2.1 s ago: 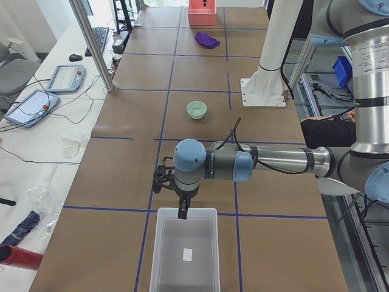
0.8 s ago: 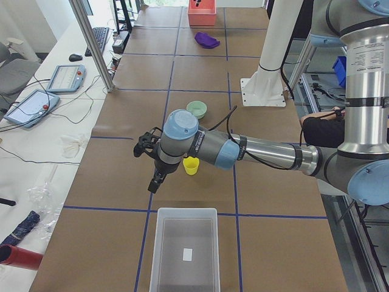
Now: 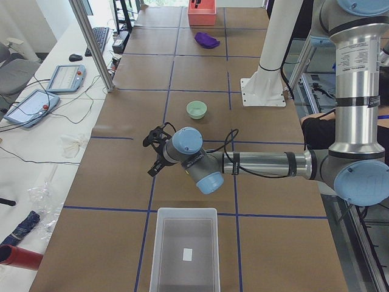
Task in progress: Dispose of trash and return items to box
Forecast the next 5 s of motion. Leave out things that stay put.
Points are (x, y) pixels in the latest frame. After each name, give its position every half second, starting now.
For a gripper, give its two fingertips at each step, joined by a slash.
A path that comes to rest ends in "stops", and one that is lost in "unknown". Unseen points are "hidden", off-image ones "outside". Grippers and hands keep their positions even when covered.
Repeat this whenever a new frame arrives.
yellow cup: (191, 165) (191, 165) (191, 165) (190, 165) (189, 166) (188, 177) (185, 195) (180, 227) (182, 239) (183, 248) (183, 249)
robot's left gripper: (153, 171)/(167, 156) (167, 178)/(174, 162) (179, 175)/(182, 163) (185, 173)/(188, 163) (188, 169)/(188, 168) (189, 174)/(189, 173) (179, 198)/(179, 197) (175, 232)/(176, 232) (180, 244)/(181, 243) (178, 249)/(179, 246) (161, 230)/(171, 211)

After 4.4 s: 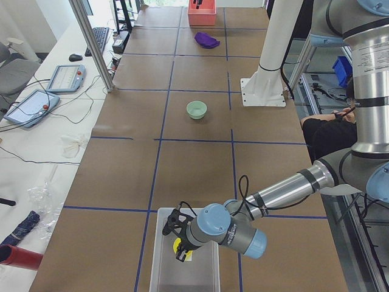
light green bowl: (196, 109) (196, 109) (196, 109) (196, 109) (196, 109) (196, 109) (196, 107) (194, 103) (181, 117) (173, 147) (171, 189)
robot's left gripper: (179, 248)/(180, 247) (165, 239)/(174, 222) (156, 183)/(165, 165) (172, 138)/(175, 123) (190, 117)/(189, 107) (194, 119)/(193, 110) (195, 116)/(195, 112) (194, 110)/(194, 110) (178, 120)/(179, 120) (165, 147)/(165, 147) (163, 199)/(164, 198)

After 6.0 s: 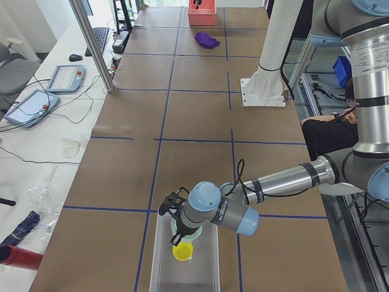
yellow cup: (182, 251) (182, 251) (182, 260) (182, 270) (183, 274) (183, 279) (184, 281) (186, 281) stops
purple cloth: (207, 40) (207, 40) (207, 40) (207, 40) (207, 40) (207, 40) (207, 40) (207, 40) (206, 32) (204, 20) (203, 7)
robot's left gripper: (178, 237)/(178, 237) (175, 240)/(179, 235) (155, 222)/(169, 205) (147, 207)/(161, 189) (147, 203)/(161, 186) stops
robot's right gripper: (197, 10)/(195, 5) (197, 10)/(195, 5) (195, 12)/(193, 8) (194, 29)/(194, 25) (202, 38)/(201, 33) (205, 39)/(204, 35) (205, 40)/(204, 37) (204, 38)/(204, 38) (204, 28)/(204, 27) (204, 13)/(204, 13) outside

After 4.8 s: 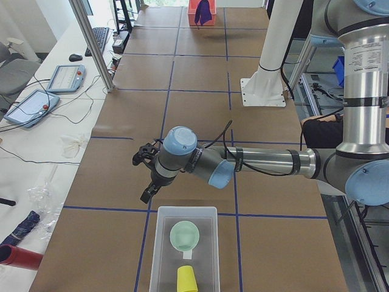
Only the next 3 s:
purple cloth: (203, 12) (201, 5) (197, 1) hidden hidden hidden hidden
robot's left gripper: (146, 200)/(161, 183) (146, 199)/(161, 183) (146, 198)/(160, 181) (146, 197)/(161, 181) (144, 194)/(158, 178) (138, 190)/(153, 172) (142, 199)/(153, 179)
robot's right gripper: (205, 2)/(205, 2) outside outside outside outside outside (191, 7)/(189, 2)

